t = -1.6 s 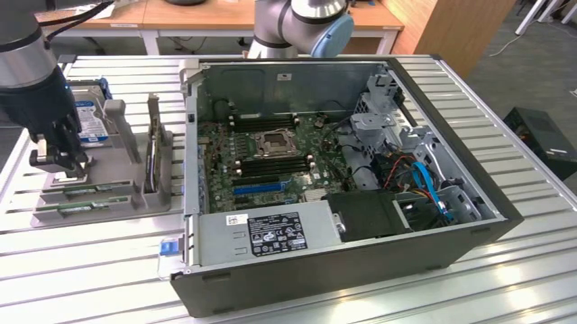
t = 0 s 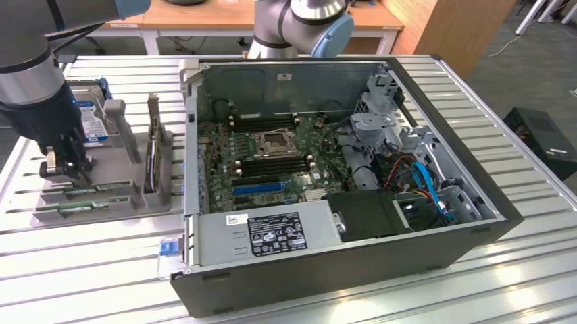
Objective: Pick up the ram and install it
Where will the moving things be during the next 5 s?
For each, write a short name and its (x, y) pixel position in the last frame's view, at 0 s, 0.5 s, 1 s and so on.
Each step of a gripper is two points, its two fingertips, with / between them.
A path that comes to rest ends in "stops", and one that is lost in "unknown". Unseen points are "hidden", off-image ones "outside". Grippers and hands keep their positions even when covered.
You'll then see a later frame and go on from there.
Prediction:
black robot gripper: (83, 185)/(87, 176) (83, 186)/(87, 176) (82, 189)/(85, 179) (80, 193)/(84, 184) (78, 198)/(82, 188) (78, 199)/(81, 189) (78, 200)/(82, 190) (80, 203)/(83, 193) (82, 206)/(85, 196) stops

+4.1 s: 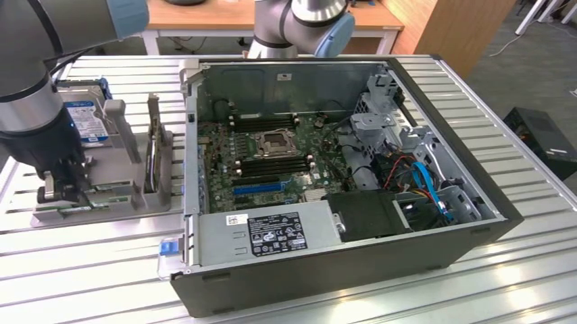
black robot gripper: (82, 206)/(86, 196) (83, 208)/(86, 198) (84, 209)/(87, 199) (87, 209)/(90, 199) (91, 208)/(95, 198) (93, 208)/(96, 198) stops

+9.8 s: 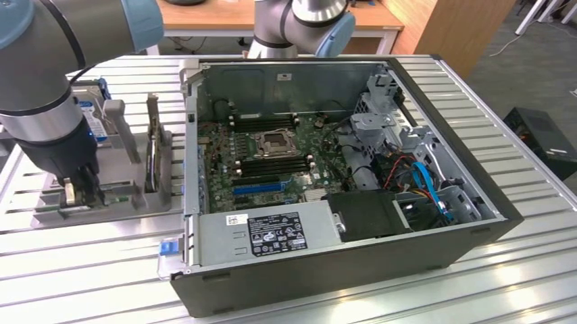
green RAM stick: (83, 205) (81, 204) (80, 202) (78, 200) (74, 196) (72, 193) (70, 190) (67, 186) (64, 183) (61, 180) (59, 176)
black robot gripper: (96, 204)/(96, 201) (94, 202)/(95, 199) (93, 201)/(93, 197) (91, 198)/(91, 194) (88, 195)/(89, 191) (86, 192)/(87, 188) (83, 189)/(84, 185) (81, 185)/(82, 181) (78, 181)/(79, 178) (76, 178)/(77, 174) (74, 175)/(75, 171)

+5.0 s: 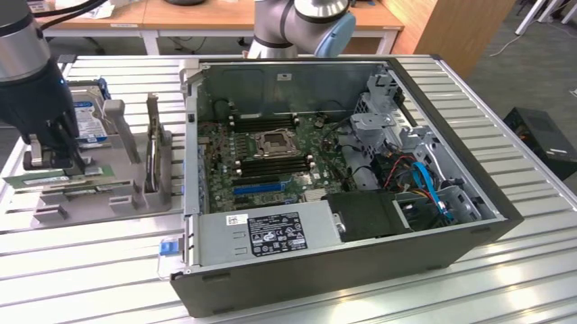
green RAM stick: (59, 176) (56, 172) (53, 169) (51, 165) (48, 162) (46, 158) (44, 155) (41, 152) (39, 149) (36, 145) (34, 141)
black robot gripper: (74, 175)/(75, 171) (72, 171)/(73, 167) (69, 167)/(70, 163) (67, 163)/(67, 159) (64, 159)/(65, 156) (61, 156)/(62, 152) (59, 152)/(60, 149) (56, 149)/(57, 146) (54, 146)/(55, 142) (52, 143)/(53, 139) (49, 139)/(50, 136)

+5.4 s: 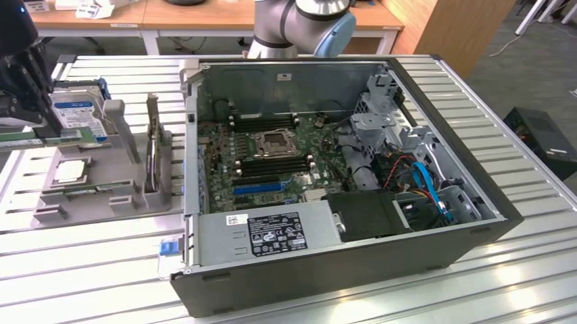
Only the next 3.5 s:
green RAM stick: (32, 139) (29, 136) (27, 133) (25, 130) (23, 127) (23, 127) (24, 127) (29, 126)
black robot gripper: (48, 137)/(49, 133) (46, 133)/(46, 130) (43, 130)/(44, 127) (41, 127)/(42, 124) (39, 125)/(40, 121) (39, 124)/(40, 121) (40, 124)/(41, 120) (45, 124)/(46, 120)

